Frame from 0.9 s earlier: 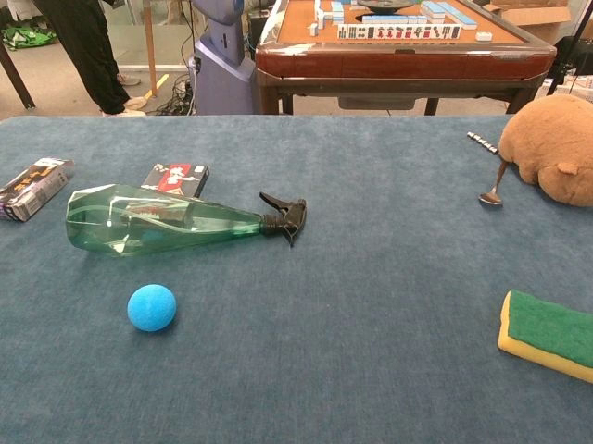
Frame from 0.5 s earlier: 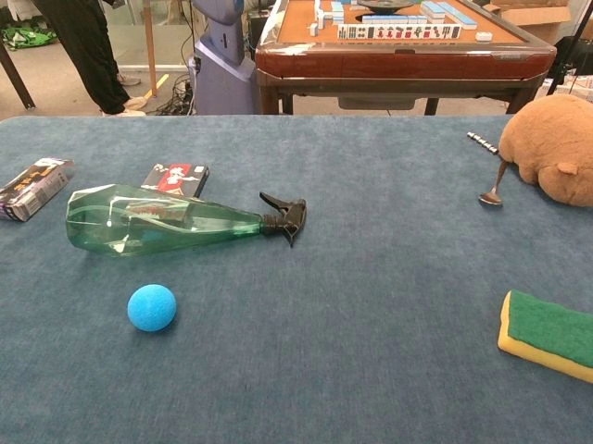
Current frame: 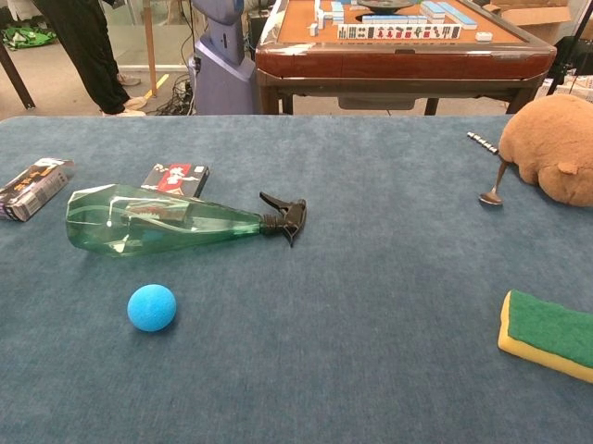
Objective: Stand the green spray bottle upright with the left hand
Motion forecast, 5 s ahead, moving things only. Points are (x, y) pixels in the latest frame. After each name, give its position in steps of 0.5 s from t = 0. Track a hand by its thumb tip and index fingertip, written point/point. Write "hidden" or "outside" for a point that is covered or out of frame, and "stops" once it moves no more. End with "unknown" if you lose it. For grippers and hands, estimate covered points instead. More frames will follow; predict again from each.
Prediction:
green spray bottle: (176, 221) (176, 221) (176, 221) (176, 221) (176, 221) (177, 222) (188, 210) (214, 155) (279, 131) (263, 132) (250, 138)
white five-fingered robot hand: outside (53, 179)/(104, 105) (141, 206)/(186, 149) (181, 226)/(215, 180) (203, 239)/(228, 199) (213, 244)/(230, 210) (222, 225)/(236, 193) (242, 148)/(244, 109) (266, 97)/(251, 67) (271, 101)/(256, 68) (251, 113)/(235, 79)

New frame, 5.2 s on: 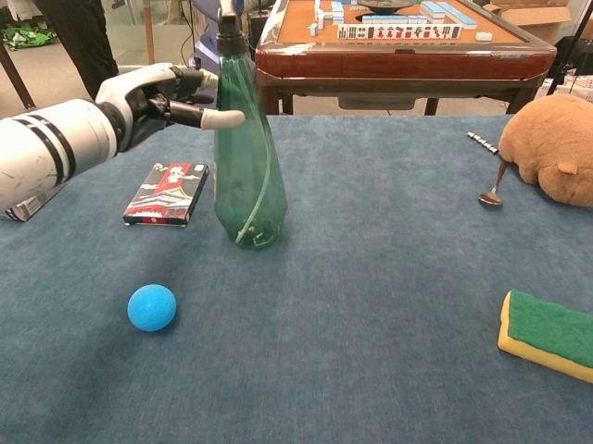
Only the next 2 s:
white five-fingered robot hand: (242, 118)/(224, 83) (233, 120)/(221, 79) (220, 103)/(212, 74) (138, 126)/(140, 74) (37, 152)/(51, 76)

